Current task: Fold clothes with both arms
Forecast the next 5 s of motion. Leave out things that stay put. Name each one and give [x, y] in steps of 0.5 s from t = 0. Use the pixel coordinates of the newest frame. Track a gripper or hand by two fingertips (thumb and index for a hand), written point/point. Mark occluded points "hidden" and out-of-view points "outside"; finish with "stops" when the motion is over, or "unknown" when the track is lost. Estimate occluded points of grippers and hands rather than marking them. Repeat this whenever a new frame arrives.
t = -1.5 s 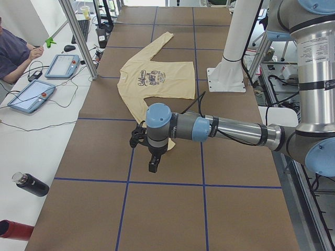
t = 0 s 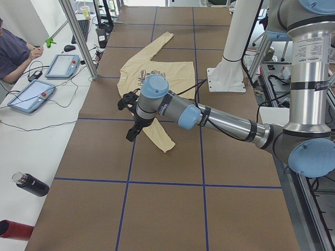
human hand on the left: [41, 48]/[44, 49] [39, 48]/[42, 49] [37, 49]/[40, 50] [34, 48]/[37, 49] [28, 45]/[31, 46] [22, 43]/[25, 43] [26, 44]/[30, 45] [32, 47]/[35, 48] [37, 49]/[40, 51] stops
human hand on the right: [38, 47]/[42, 48] [39, 47]/[42, 49] [39, 47]/[43, 49] [38, 45]/[41, 48] [30, 40]/[33, 44] [25, 37]/[30, 41] [30, 40]/[35, 43] [36, 42]/[41, 46] [41, 45]/[46, 49] stops
robot's left gripper: [129, 137]/[142, 124] [119, 123]/[134, 113] [120, 122]/[135, 112] [121, 123]/[136, 112] stops
robot's right gripper: [173, 2]/outside [172, 3]/outside [171, 11]/[171, 7] [170, 23]/[171, 19] [169, 32]/[170, 28] [168, 34]/[169, 31] [167, 34]/[167, 31] [167, 34]/[167, 33] [165, 31]/[165, 31] [154, 26]/[154, 26] [146, 37]/[146, 37]

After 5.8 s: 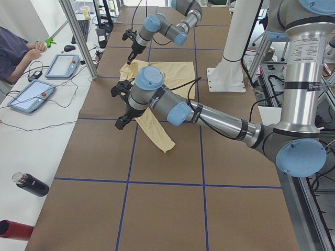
robot's left gripper: [121, 128]/[135, 117] [120, 128]/[135, 117] [120, 127]/[135, 116] [127, 120]/[141, 111] [141, 130]/[151, 118] [146, 141]/[155, 129] [150, 147]/[159, 135] [155, 153]/[163, 142] [160, 153]/[166, 146] [164, 151]/[165, 150] [166, 143]/[166, 143]
robot's right gripper: [129, 64]/[129, 64] [128, 70]/[130, 67] [126, 64]/[133, 56] [130, 53]/[136, 45] [145, 33]/[146, 26] [157, 15]/[156, 9] [167, 8]/[165, 3] stops

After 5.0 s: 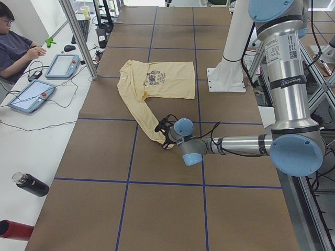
yellow long-sleeved shirt: [152, 89] [152, 87] [153, 85] [154, 83] stops
robot's left gripper: [166, 143]/[166, 143] [154, 119]/[154, 119] [142, 81]/[142, 81] [136, 54]/[136, 54] [138, 53]/[139, 53] [141, 53]/[142, 51] [141, 52]/[145, 45] [146, 67]/[151, 59] [159, 78]/[164, 69] [173, 88]/[177, 78] [188, 95]/[189, 85]
robot's right gripper: [168, 7]/[166, 2] [168, 7]/[166, 3] [168, 8]/[166, 3] [168, 8]/[166, 3] [168, 8]/[166, 3] [167, 8]/[166, 3] [166, 8]/[165, 3] [165, 12]/[165, 9] [171, 25]/[171, 21] [181, 37]/[182, 33] [186, 44]/[187, 40]

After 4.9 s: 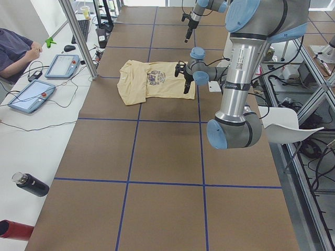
human hand on the left: [37, 50]/[40, 51] [37, 50]/[40, 51] [37, 50]/[40, 51] [37, 50]/[40, 51] [28, 41]/[30, 42] [16, 30]/[16, 29] [4, 19]/[3, 16] [1, 19]/[0, 15] [1, 22]/[0, 19] stops
human hand on the right: [39, 46]/[42, 51] [39, 46]/[42, 51] [39, 46]/[42, 51] [39, 46]/[42, 51] [30, 41]/[31, 45] [17, 34]/[17, 37] [5, 27]/[3, 29] [2, 26]/[0, 28] stops
robot's left gripper: [185, 94]/[187, 84] [193, 97]/[192, 90] [193, 98]/[193, 93] [193, 100]/[193, 94] [193, 100]/[193, 95] [193, 101]/[193, 97] [193, 98]/[193, 98] [193, 96]/[193, 96] stops
robot's right gripper: [186, 43]/[186, 38] [185, 51]/[186, 46] [184, 52]/[186, 47] [184, 52]/[186, 47] [184, 52]/[186, 47] [184, 52]/[186, 47] [184, 52]/[186, 47] [185, 54]/[186, 49] [187, 61]/[189, 56] [190, 63]/[190, 59] [190, 63]/[190, 60]

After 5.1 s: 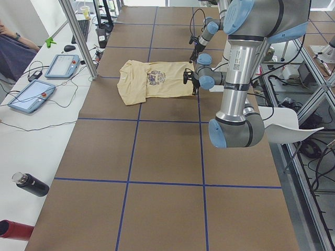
yellow long-sleeved shirt: [154, 81] [154, 81] [157, 80] [163, 79] [169, 77] [173, 77] [171, 79] [165, 82] stops
robot's left gripper: [193, 95]/[193, 95] [193, 95]/[193, 95] [193, 95]/[193, 95] [194, 90]/[194, 90] [205, 73]/[205, 73] [209, 69]/[209, 69] [182, 76]/[182, 76] [162, 80]/[162, 80] [152, 89]/[152, 89] [148, 94]/[148, 94] [147, 93]/[151, 86]
robot's right gripper: [190, 63]/[190, 60] [190, 64]/[190, 61] [190, 63]/[190, 63] [189, 59]/[189, 59] [199, 41]/[199, 41] [202, 36]/[202, 36] [180, 42]/[180, 42] [163, 48]/[163, 48] [156, 53]/[156, 53] [151, 58]/[151, 57] [148, 54]/[150, 48]

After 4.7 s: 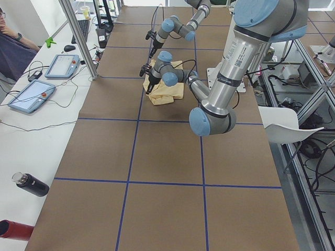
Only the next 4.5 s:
yellow long-sleeved shirt: [164, 82] [164, 82] [164, 82] [164, 82] [164, 82] [163, 83] [162, 83] [155, 89] [146, 95] [142, 98]
robot's left gripper: [145, 93]/[147, 90] [152, 96]/[157, 87] [172, 101]/[175, 90] [180, 99]/[182, 92] [182, 99]/[183, 92] [182, 96]/[182, 96] [174, 99]/[174, 99] [142, 109]/[142, 109] [111, 106]/[112, 105] [111, 105]/[118, 99]
robot's right gripper: [148, 57]/[150, 54] [151, 49]/[153, 43] [155, 44]/[157, 38] [156, 44]/[157, 38] [156, 44]/[157, 38] [155, 44]/[157, 39] [155, 44]/[157, 39] [155, 44]/[157, 39] [155, 45]/[157, 39] [151, 57]/[155, 52]

